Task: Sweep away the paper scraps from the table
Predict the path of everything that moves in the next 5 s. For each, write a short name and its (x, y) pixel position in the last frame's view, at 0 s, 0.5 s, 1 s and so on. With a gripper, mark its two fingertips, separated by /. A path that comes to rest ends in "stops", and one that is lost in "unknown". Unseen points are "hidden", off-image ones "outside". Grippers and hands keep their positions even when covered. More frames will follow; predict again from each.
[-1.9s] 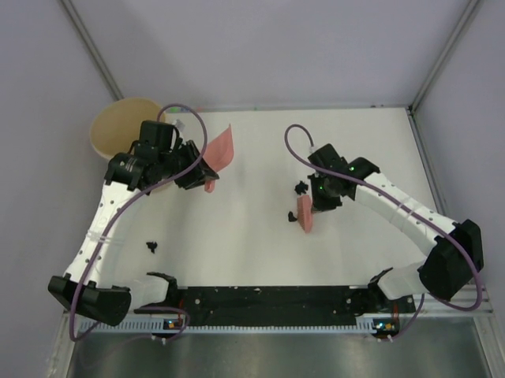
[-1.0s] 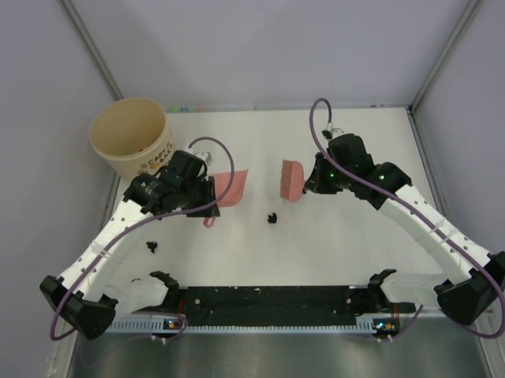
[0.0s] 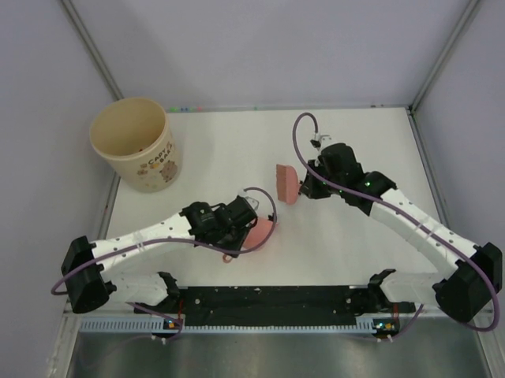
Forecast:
pink dustpan: (254, 235) (261, 240) (264, 240) (265, 239) (266, 238) (267, 232) (267, 219) (248, 179) (222, 138) (193, 111) (166, 95)
pink hand brush: (290, 185) (286, 189) (281, 197) (279, 206) (279, 212) (290, 194) (317, 168) (321, 170) (321, 172) (320, 178) (319, 182)
small black paper scrap: (272, 218) (272, 218) hidden hidden hidden hidden hidden (237, 161) hidden hidden hidden
robot's left gripper: (230, 250)/(237, 253) (237, 255)/(244, 259) (239, 255)/(246, 259) (241, 254)/(248, 258) (243, 253)/(250, 257) (245, 249)/(252, 253) (242, 237)/(250, 240) (234, 209)/(243, 211) (206, 166)/(215, 165) (188, 140)/(196, 136) (165, 124)/(171, 118)
robot's right gripper: (302, 189)/(303, 189) (298, 191)/(299, 191) (295, 199)/(296, 199) (292, 210)/(292, 210) (294, 216)/(295, 216) (302, 197)/(303, 197) (331, 179)/(332, 179) (337, 181)/(338, 181) (335, 182)/(336, 182) (335, 188)/(336, 188) (334, 191)/(335, 192)

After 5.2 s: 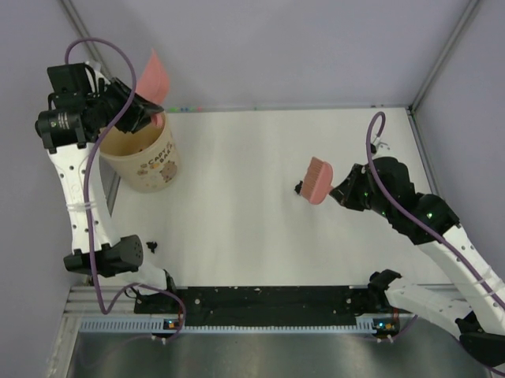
pink dustpan: (152, 85) (138, 70) (126, 53) (125, 49) (153, 103) (182, 157) (197, 190) (203, 209) (217, 224) (230, 230) (239, 231)
pink hand brush: (319, 182) (316, 183) (319, 187) (323, 170) (307, 174) (290, 179) (268, 163) (267, 157) (264, 156) (259, 171) (254, 179)
large black paper scrap: (301, 188) (301, 188) (301, 188) (301, 188) (287, 194) (273, 200) (243, 207) (242, 208) (241, 208) (241, 208) hidden
robot's left gripper: (156, 116)/(160, 109) (146, 100)/(147, 91) (141, 81)/(137, 73) (140, 81)/(138, 72) (193, 147)/(198, 141) (194, 202)/(200, 197) (191, 216)/(198, 213) (188, 236)/(196, 234) (197, 242)/(205, 244) (211, 246)/(219, 249) (219, 246)/(226, 249)
robot's right gripper: (333, 192)/(334, 192) (331, 193)/(332, 193) (334, 196)/(335, 197) (335, 180)/(336, 180) (330, 169)/(331, 169) (310, 177)/(311, 177) (287, 162)/(288, 162) (284, 158)/(284, 158) (280, 160)/(281, 160) (273, 172)/(274, 172) (270, 183)/(271, 183)

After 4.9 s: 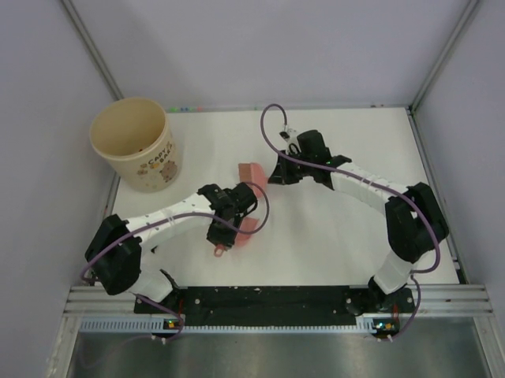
pink dustpan: (239, 231) (241, 230) (240, 228) (237, 224) (233, 213) (230, 181) (212, 136) (188, 113) (163, 100) (142, 74) (129, 50)
pink hand brush: (255, 178) (251, 187) (256, 190) (270, 187) (295, 180) (310, 193) (308, 197) (303, 199) (298, 199) (295, 200) (294, 195)
large black paper scrap: hidden hidden hidden (235, 222) (233, 212) (229, 181) (212, 140) hidden hidden hidden hidden
robot's left gripper: (218, 246)/(226, 249) (220, 246)/(228, 248) (221, 246)/(229, 248) (220, 243)/(227, 245) (212, 234)/(220, 236) (213, 205)/(222, 206) (204, 163)/(213, 162) (180, 141)/(189, 137) (164, 132)/(170, 126) (153, 103)/(154, 95) (145, 79)/(142, 71)
robot's right gripper: (270, 181)/(271, 180) (267, 188)/(267, 188) (267, 200)/(268, 200) (281, 194)/(282, 194) (312, 188)/(313, 188) (327, 201)/(328, 202) (324, 204)/(325, 204) (319, 205)/(320, 205) (313, 204)/(314, 204) (311, 203)/(312, 204) (310, 200)/(311, 200)

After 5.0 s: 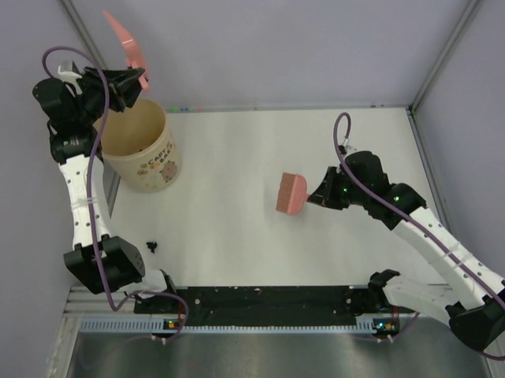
pink dustpan: (129, 49) (122, 46) (154, 61) (190, 82) (235, 126) (238, 144) (238, 158) (231, 174) (222, 189) (228, 209) (241, 221)
pink hand brush: (294, 195) (294, 194) hidden hidden (414, 179) (374, 193) (319, 173) (309, 160) (302, 156) (292, 157) (281, 160)
round black paper scrap: hidden hidden hidden (398, 202) (398, 202) hidden (271, 195) (250, 195) stops
robot's left gripper: (144, 77)/(141, 69) (135, 68)/(128, 61) (149, 83)/(146, 75) (200, 110)/(202, 103) (234, 156)/(239, 151) (233, 169)/(239, 164) (231, 184)/(237, 180) (222, 201)/(229, 198) (206, 215)/(214, 214) (212, 230)/(220, 231) (224, 239)/(231, 241)
robot's right gripper: (310, 199)/(311, 199) (311, 198)/(311, 198) (347, 170)/(349, 171) (399, 168)/(400, 169) (407, 187)/(408, 187) (378, 192)/(379, 192) (335, 180)/(336, 180) (327, 169)/(328, 169) (320, 163)/(321, 163) (309, 165)/(309, 165) (297, 162)/(298, 162)

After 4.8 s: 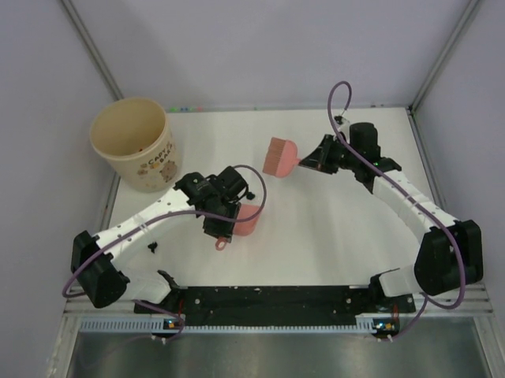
pink dustpan: (240, 221) (244, 221) (247, 221) (251, 220) (251, 219) (245, 217) (239, 210) (235, 198) (233, 167) (214, 122) (191, 104)
pink hand brush: (283, 158) (277, 164) (271, 169) (264, 175) (260, 192) (258, 197) (261, 176) (271, 155) (290, 174) (291, 180) (292, 188)
robot's left gripper: (221, 238)/(229, 240) (228, 240)/(235, 242) (232, 236)/(239, 239) (232, 235)/(239, 237) (232, 233)/(240, 235) (228, 233)/(235, 235) (221, 228)/(229, 229) (216, 220)/(224, 221) (213, 194)/(222, 195) (204, 152)/(213, 151) (187, 135)/(195, 131)
robot's right gripper: (300, 163)/(301, 164) (293, 161)/(293, 161) (284, 178)/(285, 178) (279, 180)/(280, 181) (272, 189)/(272, 189) (274, 195)/(275, 195) (278, 182)/(279, 183) (292, 162)/(292, 162) (309, 183)/(310, 183) (310, 187)/(310, 187) (311, 196)/(312, 196)

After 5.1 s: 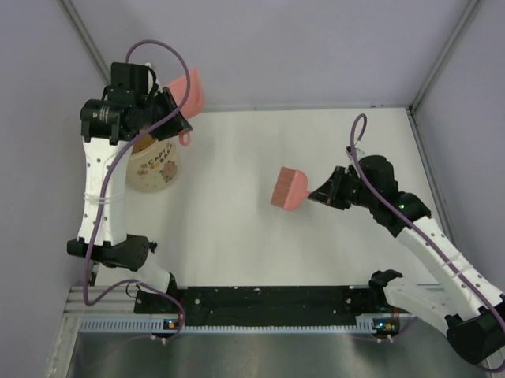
pink dustpan: (185, 100) (168, 94) (148, 81) (129, 67) (112, 59) (107, 57) (119, 72) (176, 121) (201, 175) (210, 211) (218, 224)
pink hand brush: (292, 190) (290, 192) (290, 197) (291, 200) (292, 202) (294, 203) (294, 204) (300, 196) (314, 197) (329, 205) (339, 215)
robot's left gripper: (182, 132)/(189, 128) (170, 125)/(175, 119) (155, 111)/(157, 103) (144, 92)/(141, 83) (134, 83)/(128, 75) (130, 80)/(124, 73) (138, 99)/(136, 90) (185, 151)/(188, 144) (204, 207)/(211, 202) (201, 237)/(209, 234) (207, 248)/(214, 247)
robot's right gripper: (310, 196)/(311, 196) (308, 198)/(309, 198) (308, 201)/(309, 201) (309, 204)/(310, 204) (310, 206)/(311, 206) (313, 207)/(313, 207) (312, 207)/(313, 208) (317, 203)/(317, 203) (329, 206)/(330, 206) (340, 219)/(340, 220) (348, 228)/(349, 229)

